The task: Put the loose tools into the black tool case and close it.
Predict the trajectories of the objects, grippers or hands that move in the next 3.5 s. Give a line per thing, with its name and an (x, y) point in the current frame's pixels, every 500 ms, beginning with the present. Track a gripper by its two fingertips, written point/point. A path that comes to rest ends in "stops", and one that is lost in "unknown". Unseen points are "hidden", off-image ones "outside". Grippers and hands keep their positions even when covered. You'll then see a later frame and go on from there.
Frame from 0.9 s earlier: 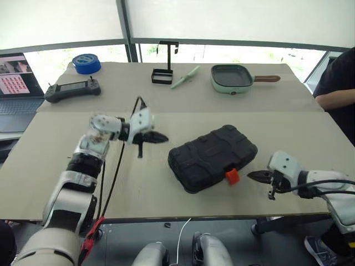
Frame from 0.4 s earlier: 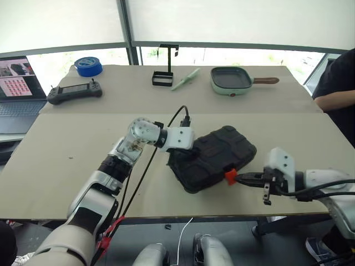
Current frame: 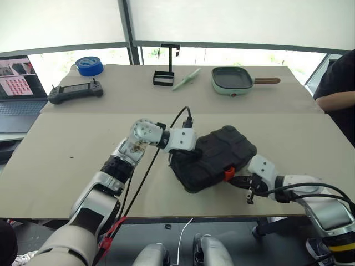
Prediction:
black tool case with orange latch: (212, 158) (212, 158) (215, 159) (214, 159) (212, 158) (210, 156) (207, 154) (206, 154)
left gripper: (202, 152)/(201, 154) (209, 154)/(208, 156) (210, 154)/(209, 156) (210, 155)/(209, 157) stops
right gripper: (227, 180)/(228, 181) (234, 168)/(235, 171) (231, 175)/(231, 177) (237, 183)/(238, 185) (226, 178)/(226, 180) (226, 173)/(227, 175) (226, 168)/(227, 169) (226, 166)/(227, 167)

